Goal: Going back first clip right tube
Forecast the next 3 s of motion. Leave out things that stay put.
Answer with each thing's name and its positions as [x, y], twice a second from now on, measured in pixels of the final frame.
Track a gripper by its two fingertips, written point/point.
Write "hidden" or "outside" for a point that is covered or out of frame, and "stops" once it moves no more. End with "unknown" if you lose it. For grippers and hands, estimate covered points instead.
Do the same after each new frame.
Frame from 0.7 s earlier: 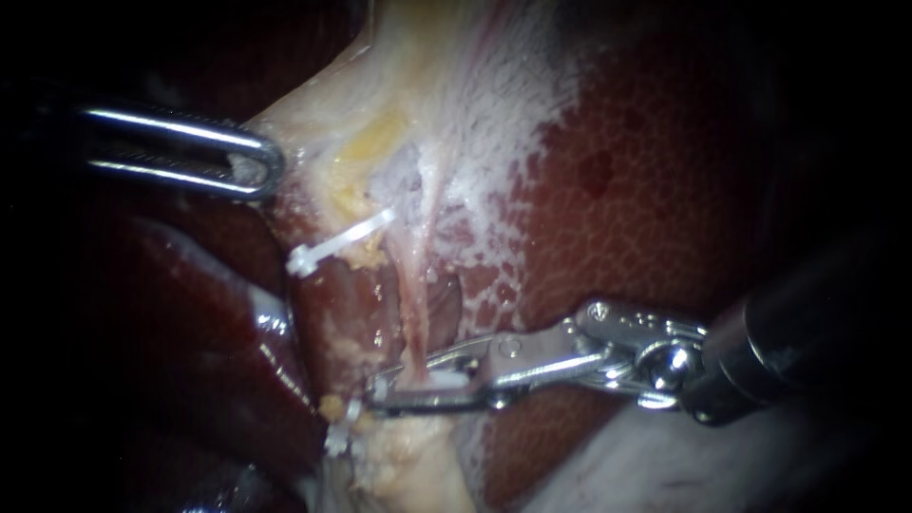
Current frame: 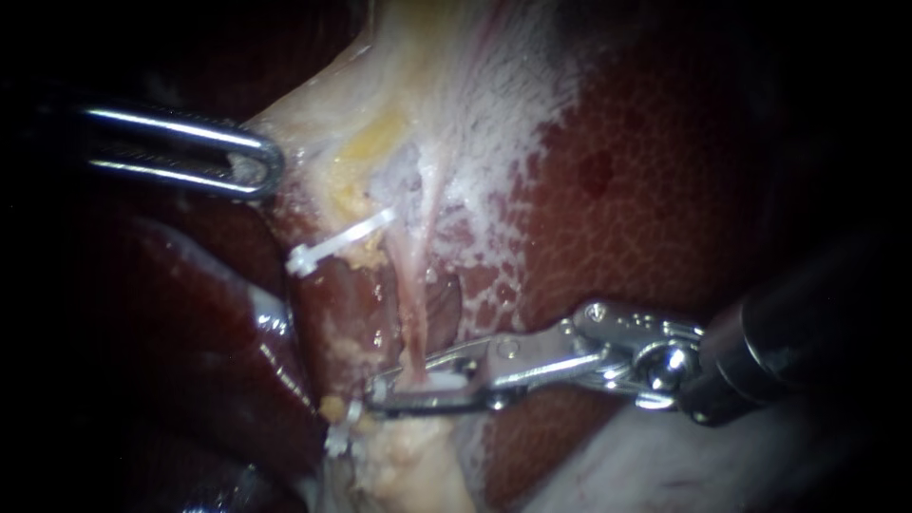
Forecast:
pale gallbladder tissue: [382, 130] [380, 130] [380, 131] [382, 133] [386, 134] [399, 135] [417, 138]
white surgical clip: [423, 383] [430, 383] [429, 383] [430, 383] [435, 381] [446, 380] [452, 378]
white surgical clip: [339, 242] [338, 244] [337, 245] [338, 248] [344, 251] [368, 258] [408, 266]
left gripper: [279, 165]/[274, 178] [279, 167]/[274, 180] [278, 170]/[272, 183] [278, 175]/[272, 188] [286, 180]/[280, 193] [316, 191]/[311, 204] [360, 209]/[354, 222]
right gripper: [372, 380]/[373, 405] [388, 368]/[390, 446] [421, 346]/[427, 434] [476, 308]/[485, 404] [534, 271]/[546, 373] [548, 274]/[561, 377] [553, 272]/[567, 375]

